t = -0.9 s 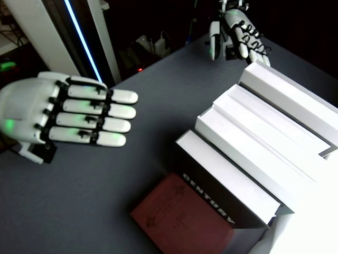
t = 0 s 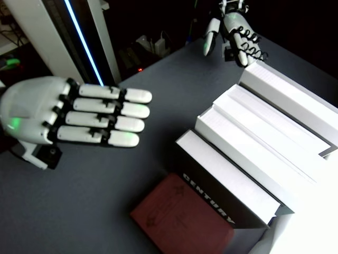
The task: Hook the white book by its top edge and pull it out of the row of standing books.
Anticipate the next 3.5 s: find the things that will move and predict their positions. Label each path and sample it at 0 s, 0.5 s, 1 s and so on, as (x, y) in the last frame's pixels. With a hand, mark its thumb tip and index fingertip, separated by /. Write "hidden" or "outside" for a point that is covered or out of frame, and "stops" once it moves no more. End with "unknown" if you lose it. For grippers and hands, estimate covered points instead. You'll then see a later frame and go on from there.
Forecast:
white book with dark cover patch: (243, 167) (243, 167) (243, 167) (243, 158) (216, 140) (201, 135) (193, 141) (189, 144)
left robot hand: (117, 93)/(151, 97) (152, 90)/(198, 91) (171, 90)/(214, 106) (172, 86)/(212, 97) (138, 76)/(173, 94) (113, 79)/(141, 100) (92, 91)/(114, 112) (80, 98)/(98, 120)
right robot hand: (205, 55)/(245, 65) (208, 59)/(248, 66) (204, 59)/(244, 69) (203, 58)/(243, 67) (209, 54)/(250, 60) (211, 50)/(254, 55) (210, 48)/(254, 53) (209, 46)/(254, 52)

